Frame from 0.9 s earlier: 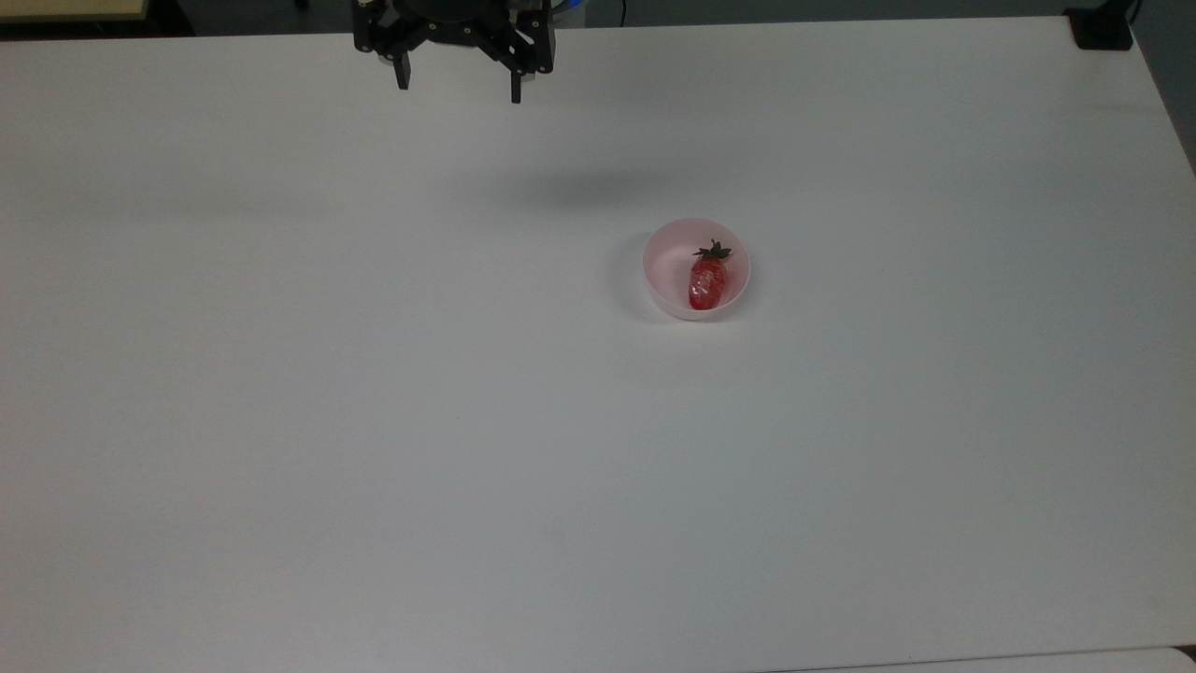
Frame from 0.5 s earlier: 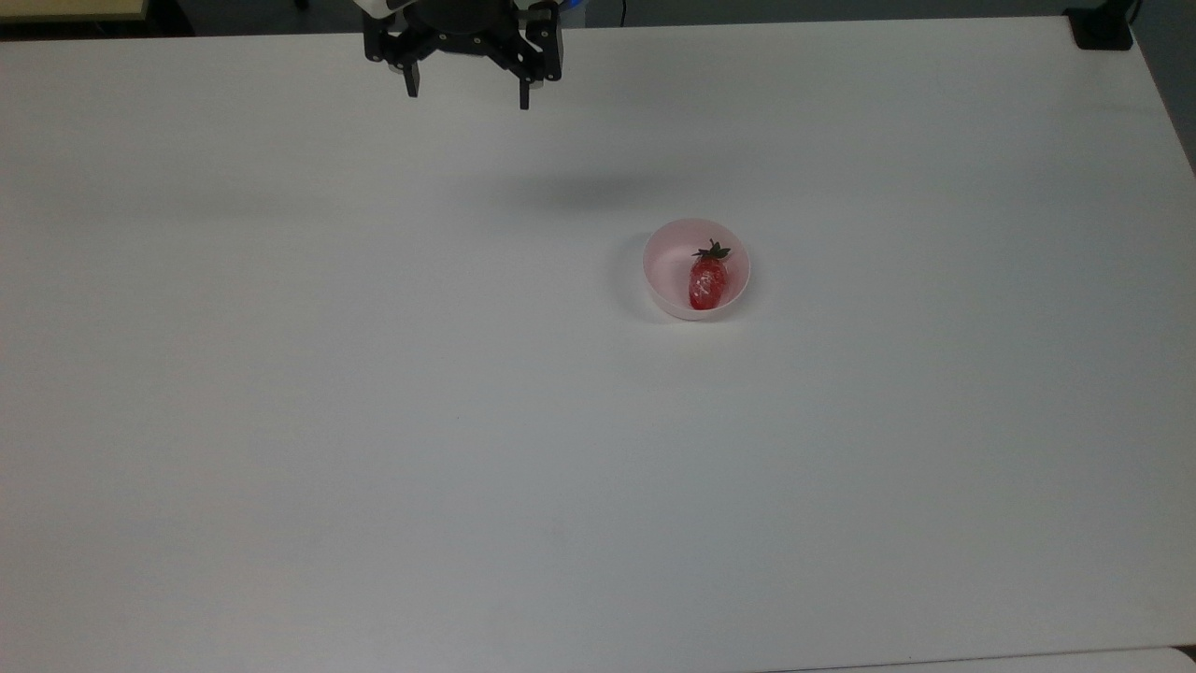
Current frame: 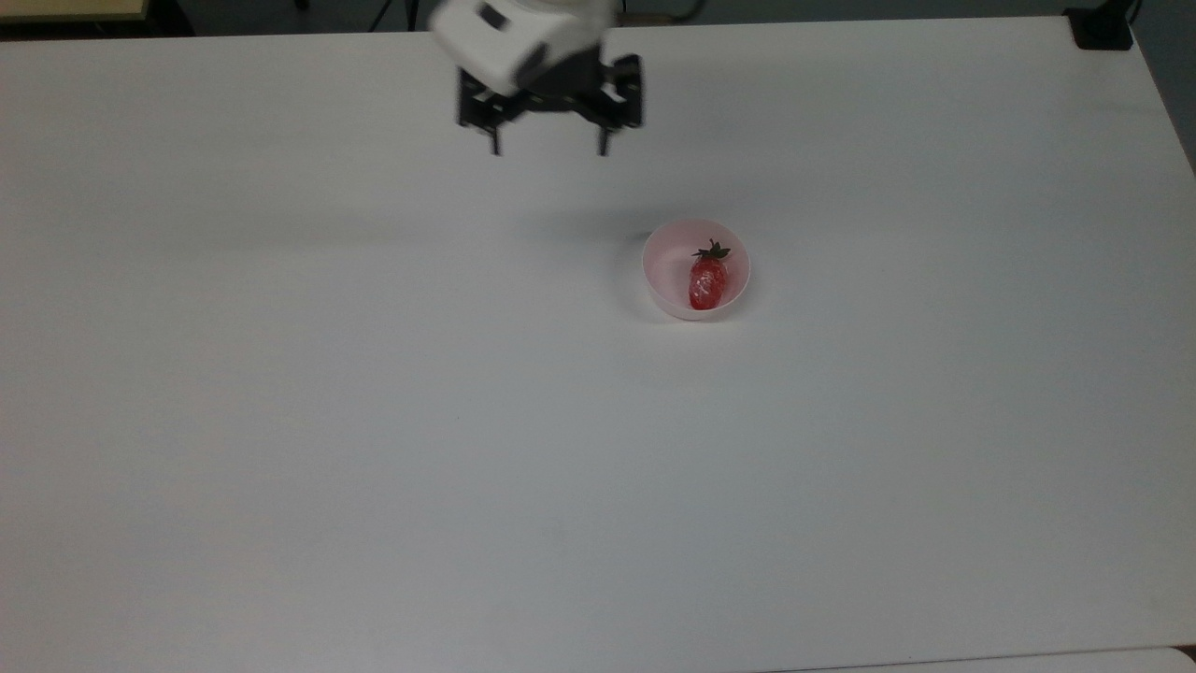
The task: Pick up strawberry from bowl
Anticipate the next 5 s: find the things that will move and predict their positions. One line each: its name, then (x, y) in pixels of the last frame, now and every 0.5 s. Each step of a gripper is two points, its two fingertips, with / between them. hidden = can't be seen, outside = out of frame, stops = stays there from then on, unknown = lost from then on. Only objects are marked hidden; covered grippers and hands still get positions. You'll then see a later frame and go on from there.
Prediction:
red strawberry: (708, 279) (708, 279) (708, 279) (706, 279) (701, 279) (695, 277) (687, 270) stops
translucent pink bowl: (697, 269) (697, 269) (697, 269) (704, 264) (705, 262) (699, 262) (675, 257) stops
gripper: (493, 143)/(591, 144) (668, 228)/(749, 212) (683, 273)/(748, 260) (688, 285)/(746, 274) (683, 289)/(740, 278) (682, 289)/(738, 279) (666, 289)/(715, 283) (655, 262)/(707, 253) (656, 271)/(707, 264) (657, 281)/(701, 275) (661, 280)/(694, 275)

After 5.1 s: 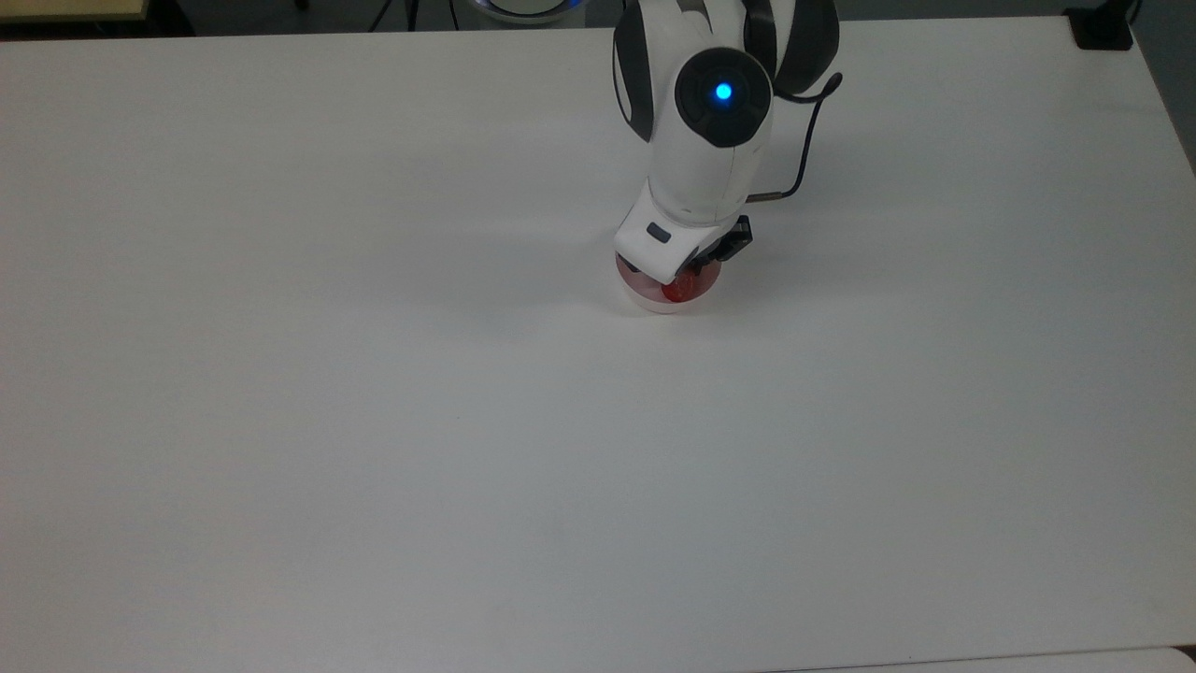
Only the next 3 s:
red strawberry: (682, 277) (673, 200) (498, 152) (349, 186) (358, 260) (351, 287) (346, 288)
gripper: (662, 278)/(696, 274) (658, 207)/(697, 200) (477, 145)/(519, 138) (336, 209)/(376, 204) (352, 273)/(391, 268) (325, 254)/(414, 249) (377, 105)/(479, 105)

